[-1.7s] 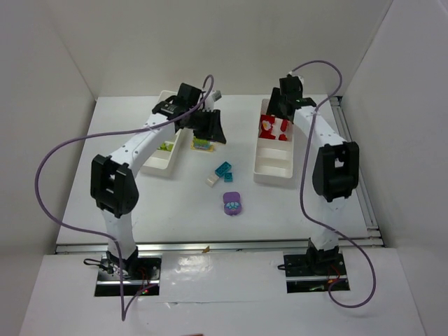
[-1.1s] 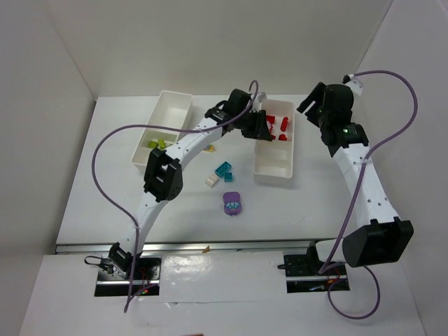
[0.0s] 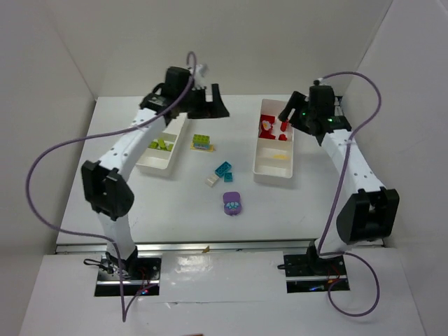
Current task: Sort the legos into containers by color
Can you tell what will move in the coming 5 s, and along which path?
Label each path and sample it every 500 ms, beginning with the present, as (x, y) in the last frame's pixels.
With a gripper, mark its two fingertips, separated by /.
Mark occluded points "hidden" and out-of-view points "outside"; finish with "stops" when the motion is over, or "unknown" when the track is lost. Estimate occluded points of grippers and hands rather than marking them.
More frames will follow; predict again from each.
lime green lego brick: (202, 140) (202, 140) (202, 140) (201, 140) (205, 138) (217, 130) (219, 120) (218, 121) (215, 119) (194, 119) (171, 130)
rounded teal printed lego: (202, 145) (202, 145) (202, 145) (202, 145) (205, 143) (213, 136) (212, 126) (212, 128) (203, 132) (164, 131) (139, 130)
long yellow lego plate: (202, 148) (202, 148) (202, 148) (202, 148) (205, 147) (210, 141) (208, 131) (205, 136) (192, 144) (157, 142) (135, 142)
robot's left gripper: (211, 116)/(229, 115) (157, 127)/(178, 122) (144, 128)/(165, 121) (151, 131)/(171, 124) (154, 132)/(173, 126) (167, 138)/(183, 133) (202, 140)/(212, 139) (209, 131)/(214, 132) (203, 132)/(205, 132) (156, 132)/(161, 128) (127, 131)/(133, 126)
robot's right gripper: (279, 117)/(295, 124) (210, 127)/(224, 121) (194, 138)/(206, 129) (195, 142)/(206, 134) (198, 141)/(204, 138) (224, 121)/(228, 120) (220, 120)/(219, 121) (217, 123)/(216, 124) (215, 120)/(215, 121) (192, 113)/(196, 113) (165, 133)/(170, 132)

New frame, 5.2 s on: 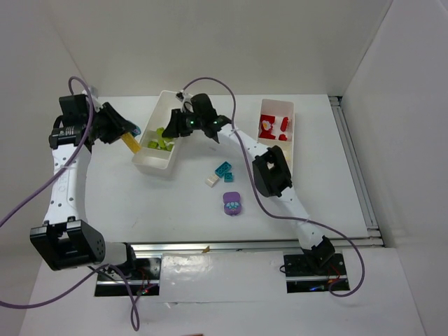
lime green lego brick: (165, 135) (164, 138) (162, 144) stops
rounded teal printed lego: (133, 130) (137, 129) (146, 127) (169, 125) hidden hidden hidden hidden hidden (222, 137) (222, 138)
long yellow lego plate: (130, 142) (134, 141) (141, 140) (171, 135) (187, 130) (198, 132) (210, 135) (213, 143) (212, 151) (218, 155) (256, 138)
robot's left gripper: (127, 132)/(133, 127) (127, 132)/(133, 127) (142, 129)/(148, 125) (187, 127)/(192, 123) (192, 121)/(197, 118) (199, 125)/(204, 121) (213, 128)/(217, 124) (215, 139)/(219, 135) (211, 147)/(218, 143) (203, 146)/(213, 141) (208, 135)/(218, 130)
robot's right gripper: (163, 136)/(168, 135) (156, 136)/(165, 134) (170, 123)/(179, 122) (193, 123)/(204, 119) (187, 137)/(196, 133) (198, 141)/(200, 141) (213, 144)/(215, 143) (214, 153)/(216, 153) (213, 163)/(215, 163) (218, 168)/(220, 168) (265, 143)/(267, 143)

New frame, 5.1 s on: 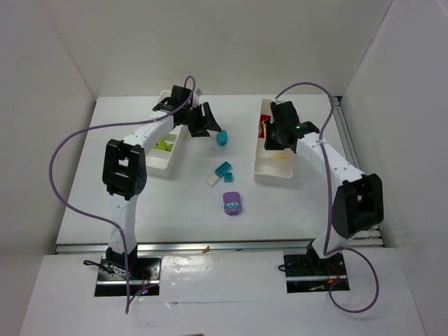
rounded teal printed lego: (222, 138) (222, 138) (222, 138) (222, 138) (222, 138) (223, 138) (219, 130) (195, 115) (172, 118) (174, 129) (174, 129)
long yellow lego plate: (265, 134) hidden hidden (269, 151) stops
robot's left gripper: (210, 135)/(221, 130) (213, 142)/(225, 137) (211, 142)/(226, 136) (216, 139)/(232, 136) (213, 137)/(229, 136) (218, 138)/(229, 138) (217, 135)/(226, 135) (186, 109)/(196, 107) (162, 113)/(179, 108) (201, 129)/(221, 132) (219, 162)/(236, 169)
robot's right gripper: (267, 146)/(269, 146) (275, 150)/(277, 150) (269, 151)/(282, 152) (270, 132)/(283, 133) stops

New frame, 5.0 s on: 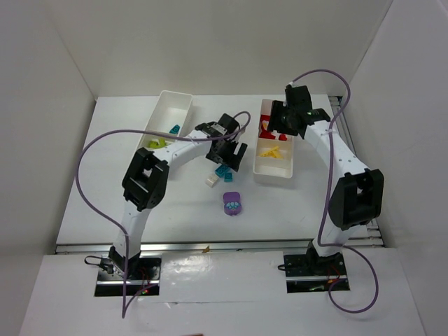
rectangular teal lego brick: (223, 169) (220, 162) (214, 144) (169, 113) stops
small square teal lego: (228, 177) (228, 177) (228, 177) (228, 177) (228, 177) (228, 177) (227, 174) (222, 165) (183, 130) (164, 120) (161, 127)
robot's left gripper: (218, 162)/(236, 169) (219, 165)/(229, 168) (212, 137)/(219, 139) (157, 108)/(172, 104) (184, 119)/(201, 118) (222, 166)/(241, 168) (220, 174)/(235, 176) (222, 168)/(228, 169) (169, 107)/(176, 105) (171, 112)/(193, 109) (206, 169)/(225, 176)

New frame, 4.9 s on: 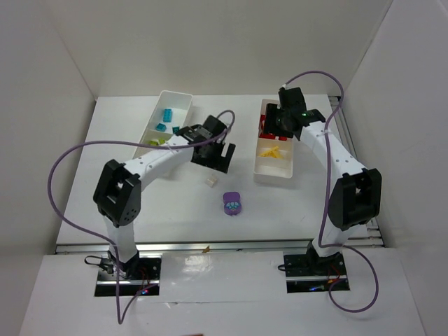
white lego brick: (212, 181) (212, 181) hidden hidden (157, 163) stops
purple lego with teal flower print: (232, 207) (232, 207) (232, 207) (232, 207) (232, 207) (232, 207) (232, 207) (225, 197) (219, 187) (222, 185) (223, 183)
robot's left gripper: (205, 164)/(225, 171) (206, 177)/(221, 182) (199, 166)/(206, 168) (150, 155)/(158, 153) (144, 161)/(165, 155) (154, 134)/(174, 130) (171, 141)/(191, 139) (160, 147)/(179, 142) (164, 147)/(182, 143) (182, 153)/(199, 150) (186, 157)/(204, 155)
robot's right gripper: (263, 132)/(277, 134) (263, 132)/(277, 134) (263, 132)/(277, 134) (262, 132)/(276, 134) (255, 142)/(269, 141) (231, 199)/(248, 191) (226, 214)/(245, 207) (218, 205)/(230, 196) (215, 192)/(231, 182) (218, 190)/(234, 182) (218, 188)/(233, 180)

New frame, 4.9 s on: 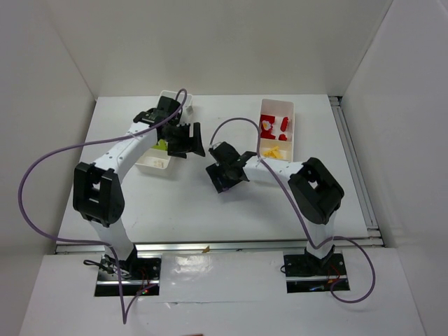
plain rounded purple lego: hidden (215, 178) (214, 172) (213, 166) (212, 161) (212, 158) (207, 145) (203, 128) (202, 124) (201, 123) (201, 120)
purple lego with teal flower print: (223, 183) (223, 183) hidden hidden hidden hidden (216, 148) (211, 136) (210, 131) (210, 133) (213, 139)
robot's left gripper: (186, 157)/(204, 155) (184, 157)/(200, 154) (194, 163)/(208, 158) (204, 161)/(212, 156) (209, 163)/(214, 158) (211, 159)/(213, 157) (206, 150)/(208, 147) (197, 132)/(198, 130) (197, 129)/(197, 127) stops
robot's right gripper: (219, 189)/(234, 181) (218, 187)/(231, 179) (218, 172)/(231, 164) (216, 168)/(230, 160) (216, 169)/(230, 161) (217, 168)/(230, 161) (212, 159)/(230, 149) (228, 121)/(241, 118) (212, 136)/(221, 133) (209, 134)/(211, 134) (219, 142)/(223, 142)

